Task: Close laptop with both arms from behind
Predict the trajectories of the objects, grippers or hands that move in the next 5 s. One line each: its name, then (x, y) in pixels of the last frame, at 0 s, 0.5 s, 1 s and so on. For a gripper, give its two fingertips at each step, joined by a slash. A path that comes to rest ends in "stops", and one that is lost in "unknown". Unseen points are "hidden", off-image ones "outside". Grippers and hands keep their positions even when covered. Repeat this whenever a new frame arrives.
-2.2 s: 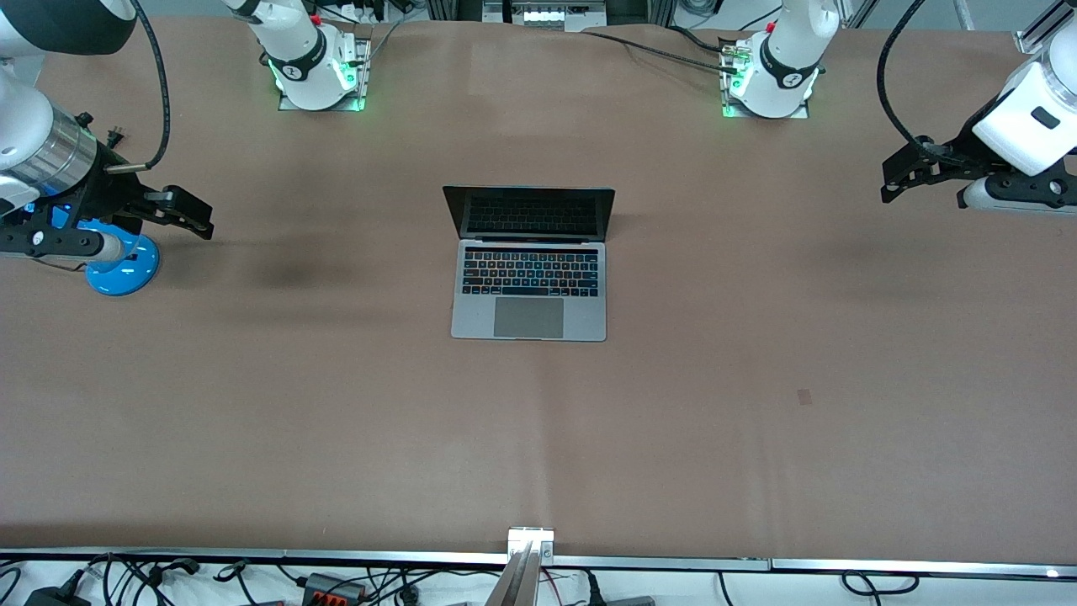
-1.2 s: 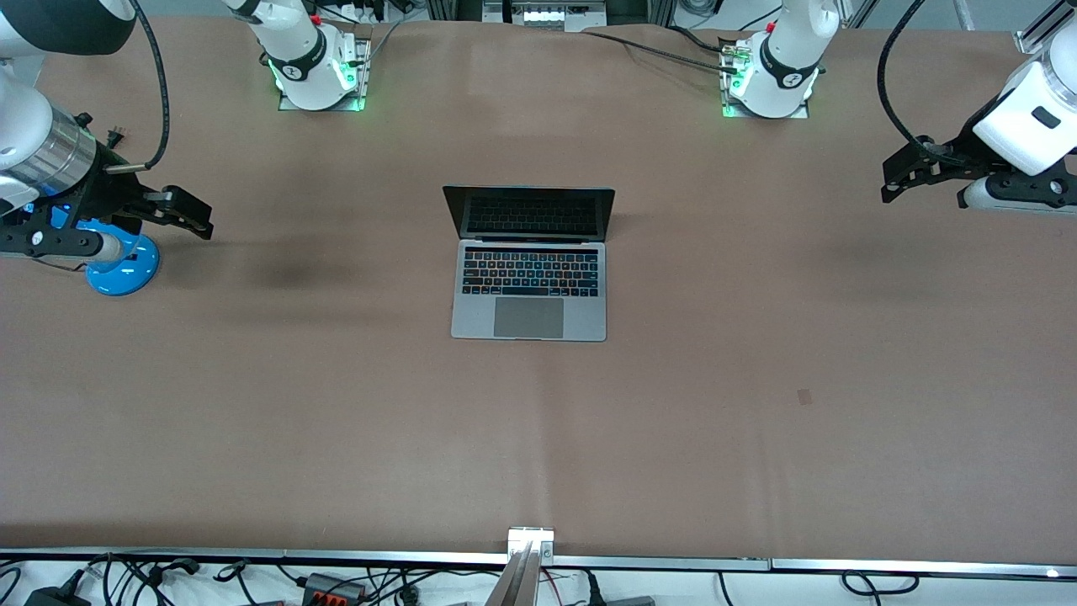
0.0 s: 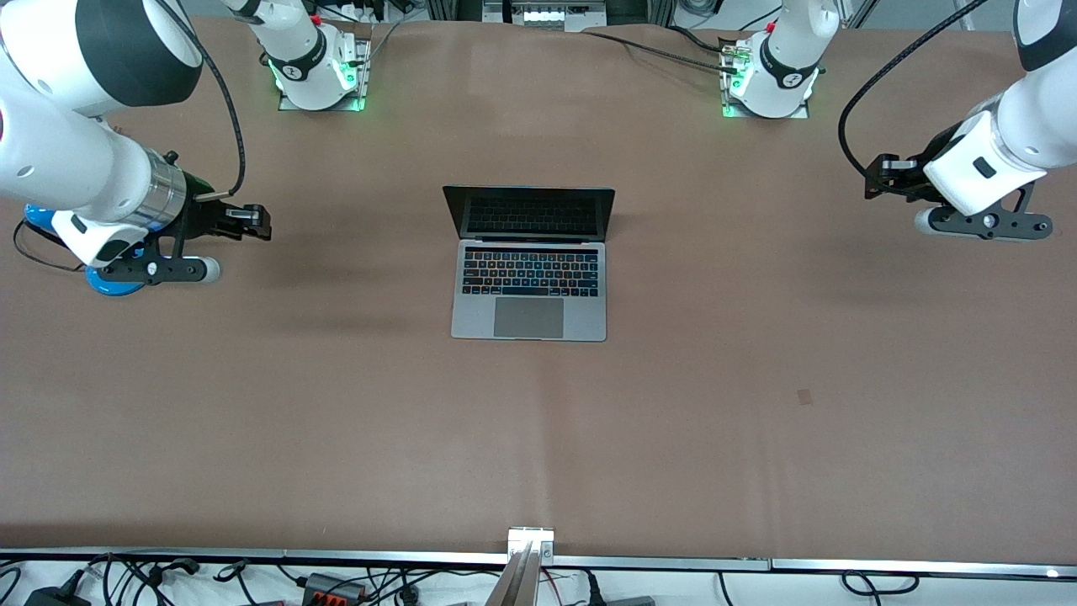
silver laptop: (530, 263) (530, 263) (530, 263) (530, 263) (530, 263) (530, 263) (530, 263) (530, 265) (530, 276) (530, 288) (530, 290)
robot's left gripper: (867, 192)/(906, 196) (868, 184)/(869, 184) (815, 154)/(816, 154) (748, 125)/(749, 125) (681, 127)/(682, 128) (633, 138)/(634, 138) (602, 158)/(602, 159) (587, 190)/(588, 190) (582, 214)/(583, 214) (578, 237)/(579, 237) (587, 267)/(587, 267)
robot's right gripper: (241, 234)/(267, 234) (247, 220)/(247, 220) (306, 188)/(307, 188) (395, 159)/(396, 159) (415, 134)/(415, 134) (444, 137)/(444, 137) (456, 166)/(457, 166) (468, 183)/(468, 183) (470, 209)/(471, 209) (467, 234)/(468, 234) (470, 258)/(471, 258)

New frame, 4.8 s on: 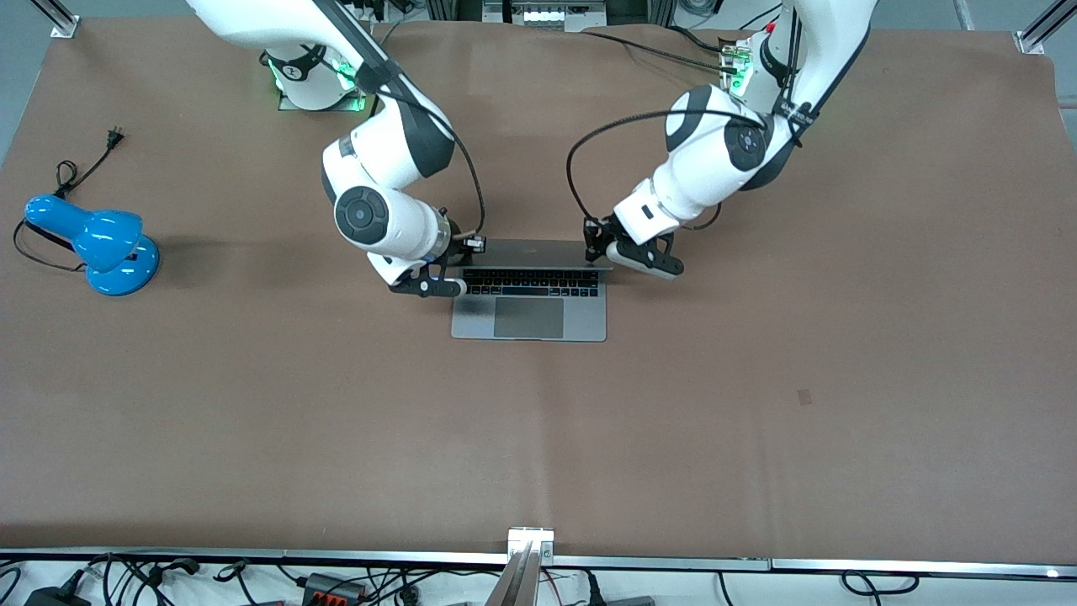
robot's left gripper: (585, 257)/(586, 257) (586, 281)/(586, 281) (586, 302)/(586, 303) (584, 312)/(584, 312) (586, 313)/(586, 313) (588, 322)/(588, 322) (628, 309)/(630, 309) (716, 291)/(718, 292) (806, 258)/(809, 258) (850, 230)/(885, 237) (885, 214)/(951, 223)
robot's right gripper: (468, 249)/(469, 249) (472, 267)/(473, 267) (473, 276)/(473, 276) (476, 284)/(476, 284) (476, 285)/(476, 285) (471, 302)/(471, 302) (448, 298)/(448, 298) (374, 290)/(375, 290) (278, 275)/(279, 275) (227, 256)/(228, 256) (200, 258)/(201, 258)

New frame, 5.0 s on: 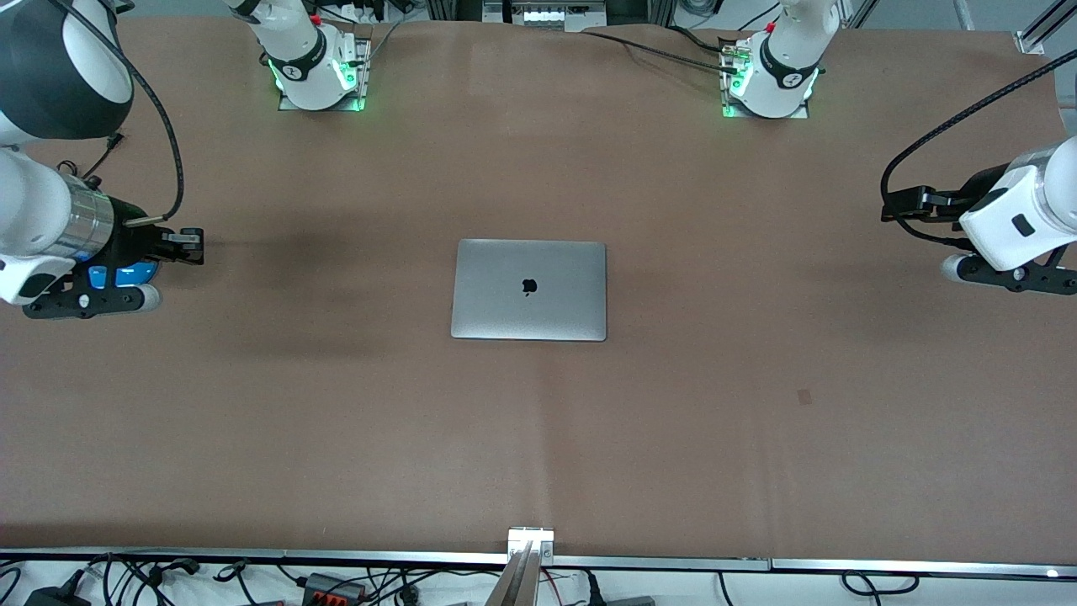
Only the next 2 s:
robot's left gripper: (885, 215)/(951, 224) (909, 229)/(973, 230) (896, 192)/(964, 196) stops
robot's right gripper: (199, 258)/(199, 258) (181, 260)/(183, 260) (130, 265)/(171, 259) (79, 266)/(149, 261) (77, 267)/(147, 262)

